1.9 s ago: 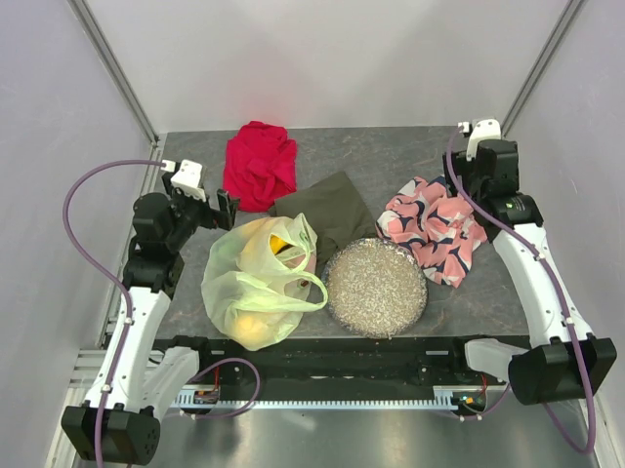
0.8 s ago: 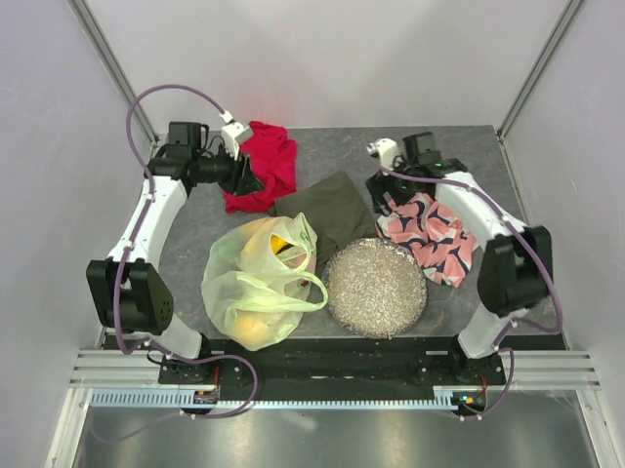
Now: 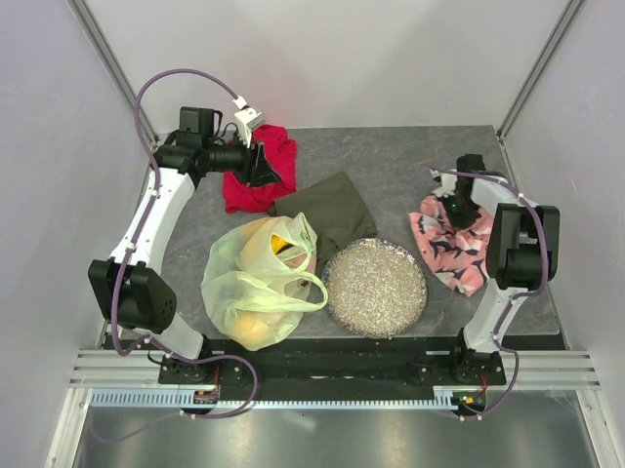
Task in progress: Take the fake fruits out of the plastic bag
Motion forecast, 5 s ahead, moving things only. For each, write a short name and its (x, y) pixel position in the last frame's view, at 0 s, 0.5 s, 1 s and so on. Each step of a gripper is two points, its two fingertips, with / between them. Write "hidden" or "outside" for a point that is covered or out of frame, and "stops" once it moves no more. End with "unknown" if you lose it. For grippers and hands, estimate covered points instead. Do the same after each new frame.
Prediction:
pink patterned cloth: (457, 242) (488, 235) (488, 235) (488, 235) (501, 240) stops
dark olive cloth: (326, 214) (326, 214) (327, 214) (371, 192) (444, 169) (466, 161) stops
light green plastic bag: (261, 280) (261, 280) (261, 280) (261, 280) (261, 280) (261, 280) (261, 280) (261, 280) (308, 220) (355, 162) (360, 180)
yellow banana bunch: (266, 244) (266, 244) (266, 244) (267, 244) (267, 244) (267, 244) (267, 244) (269, 243) (295, 228) (351, 153) (357, 174)
red dragon fruit: (300, 261) (300, 261) (300, 261) (300, 261) (300, 261) (300, 261) (300, 261) (300, 261) (336, 239) (372, 158) (374, 167)
yellow lemon: (251, 327) (251, 327) (251, 327) (251, 327) (251, 327) (251, 327) (251, 327) (251, 327) (328, 272) hidden hidden
dark red grape bunch: (302, 282) (302, 282) (302, 282) (302, 282) (302, 282) (302, 282) (302, 282) (302, 282) hidden hidden (341, 196)
robot's left gripper: (274, 172)/(280, 178) (268, 174)/(279, 183) (259, 193)/(273, 207) (259, 196)/(272, 209) (272, 205)/(287, 225) (296, 239)/(298, 269) (297, 267)/(298, 276) (286, 257)/(286, 257) (302, 176)/(302, 176) (317, 104)/(317, 104) (301, 220)/(301, 220)
robot's right gripper: (456, 232)/(456, 232) (390, 188)/(406, 174) (357, 211)/(371, 200) (400, 182)/(400, 182) (472, 176)/(494, 174) (409, 187)/(431, 179) (346, 277)/(355, 265) (313, 299)/(318, 294) (363, 155)/(363, 155) (401, 92)/(401, 92) (418, 213)/(431, 211)

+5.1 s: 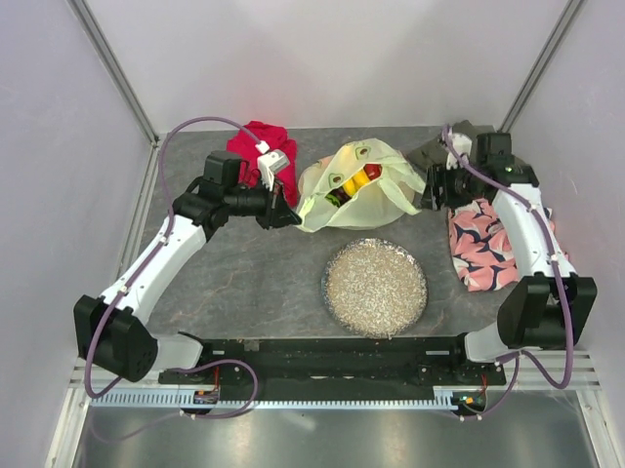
light green plastic bag: (359, 186) (359, 185) (358, 185) (357, 184) (358, 182) (359, 173) (360, 171) (360, 170) (360, 171) (359, 178) (358, 189)
yellow banana bunch: (355, 182) (352, 179) (351, 177) (352, 172) (359, 156) (357, 194) (358, 276) (342, 283) stops
red dragon fruit: (373, 173) (370, 167) (367, 162) hidden (383, 163) (369, 164) (371, 166) (370, 166) (370, 166) (370, 168) (369, 173)
dark red grape bunch: (341, 196) (339, 190) (339, 188) (339, 184) (343, 181) hidden hidden hidden (344, 185) (347, 190) (353, 200)
robot's left gripper: (301, 220)/(301, 220) (307, 195)/(307, 195) (308, 190)/(308, 190) (310, 188)/(310, 188) (313, 175)/(313, 175) (313, 146)/(313, 146) (310, 144)/(310, 144) (308, 143)/(308, 143) (306, 153)/(306, 153) (307, 185)/(307, 185) (305, 202)/(305, 202)
robot's right gripper: (418, 205)/(436, 201) (356, 159)/(373, 144) (350, 165)/(371, 153) (351, 166)/(360, 161) (359, 149)/(365, 145) (358, 194)/(361, 187) (354, 270)/(359, 265) (340, 277)/(348, 274) (340, 246)/(359, 231) (354, 194)/(363, 188) (381, 212)/(392, 203)

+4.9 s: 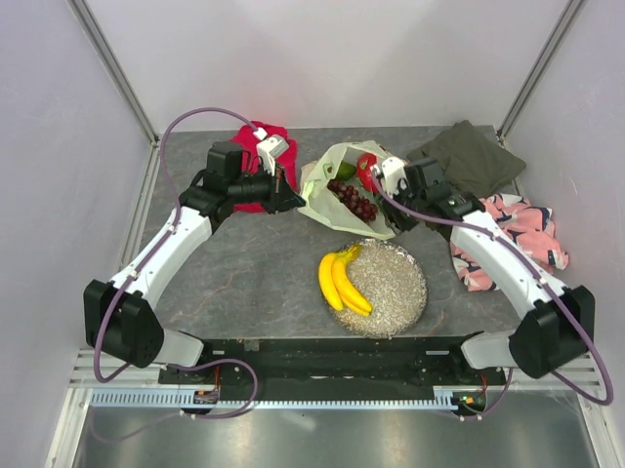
light green plastic bag: (357, 189) (358, 189) (358, 188) (358, 186) (359, 184) (359, 181) (359, 178) (359, 179) (360, 178) (368, 175) (373, 171)
red dragon fruit: (369, 173) (369, 176) hidden hidden (363, 147) (374, 206) (382, 265) (386, 260) stops
robot's left gripper: (305, 202)/(305, 202) (308, 200)/(308, 200) (311, 196)/(311, 196) (312, 195)/(312, 195) (315, 178)/(315, 178) (315, 152)/(315, 152) (315, 154)/(315, 154) (316, 163)/(316, 163) (321, 172)/(321, 172) (323, 180)/(323, 180) (336, 192)/(336, 192)
robot's right gripper: (386, 224)/(397, 215) (361, 186)/(371, 179) (368, 194)/(375, 190) (374, 198)/(374, 198) (376, 169)/(376, 169) (394, 256)/(394, 256) (409, 285)/(409, 285) (397, 250)/(403, 229) (365, 196)/(370, 191) (409, 193)/(424, 184) (392, 177)/(413, 167)

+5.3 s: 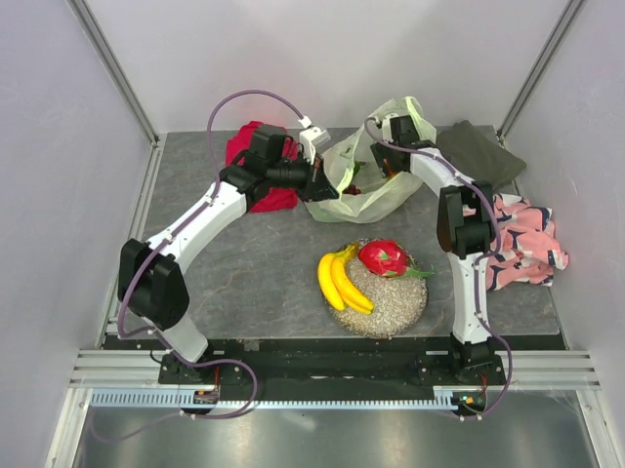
light green plastic bag: (372, 168) (372, 170) (374, 175) (377, 173) (381, 172) (380, 172) (373, 178) (374, 183) (372, 178) (373, 177) (377, 176)
orange: (390, 168) (385, 169) (374, 184) (370, 229) (366, 275) (368, 284) (380, 300) (394, 313) stops
yellow lemon: hidden hidden (399, 186) (399, 185) (400, 184) (401, 184) (401, 185) hidden (398, 190) hidden (375, 217)
robot's right gripper: (387, 171)/(410, 160) (387, 169)/(403, 162) (369, 196)/(380, 189) (396, 284)/(401, 267) (369, 290)/(373, 274) (357, 268)/(367, 246) (371, 159)/(378, 152) (394, 223)/(402, 216) (387, 190)/(406, 177) (392, 184)/(402, 178) (375, 188)/(386, 178)

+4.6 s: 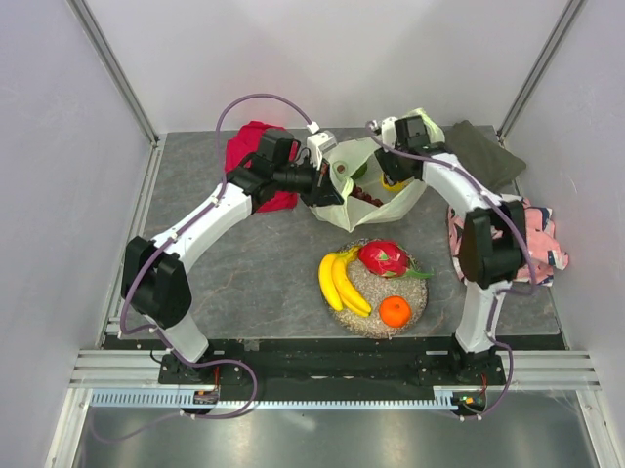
yellow lemon: (394, 179) (369, 228) (366, 273) (368, 289) stops
green-orange mango: (355, 172) hidden hidden hidden hidden hidden (352, 172) (348, 169) (355, 164) (391, 216) (414, 247)
robot's left gripper: (343, 201)/(343, 201) (343, 196)/(343, 196) (341, 192)/(341, 192) (339, 192)/(339, 192) (337, 201)/(337, 201) (337, 202)/(337, 202) (333, 205)/(333, 205) (334, 199)/(334, 199) (337, 193)/(337, 193) (342, 180)/(342, 180) (342, 180)/(342, 180)
robot's right gripper: (388, 179)/(400, 172) (367, 214)/(376, 203) (365, 277)/(369, 260) (360, 184)/(371, 166) (390, 242)/(399, 232) (373, 201)/(385, 189) (358, 174)/(372, 161) (349, 180)/(360, 170) (368, 180)/(379, 170) (406, 234)/(416, 222) (435, 282)/(446, 270)

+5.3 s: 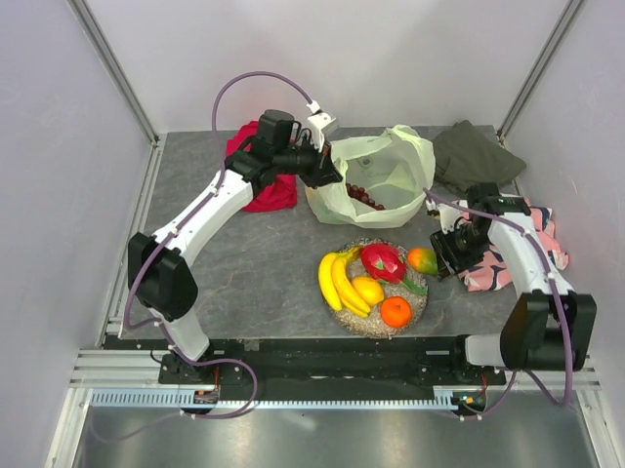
light green plastic bag: (370, 178) (370, 178) (370, 177) (369, 177) (368, 176) (368, 178) (368, 182) (371, 182) (372, 184) (374, 185) (383, 182)
yellow banana bunch: (343, 282) (337, 285) (332, 289) stops
red dragon fruit: (386, 264) (378, 265) (369, 265) stops
green-orange mango: (425, 261) (415, 262) (405, 263) stops
robot's left gripper: (342, 178)/(342, 178) (341, 179)/(341, 179) (342, 180)/(342, 180) (339, 190)/(339, 190) (324, 186)/(324, 186) (318, 178)/(318, 178) (319, 174)/(319, 174) (318, 171)/(318, 171) (324, 173)/(324, 173) (329, 195)/(329, 195) (323, 214)/(323, 214)
robot's right gripper: (438, 279)/(450, 273) (412, 289)/(428, 282) (434, 258)/(453, 248) (398, 173)/(412, 152) (362, 194)/(370, 187) (327, 196)/(345, 181) (323, 209)/(342, 193) (342, 195)/(358, 180) (366, 191)/(384, 174) (374, 200)/(398, 183) (390, 202)/(416, 190)

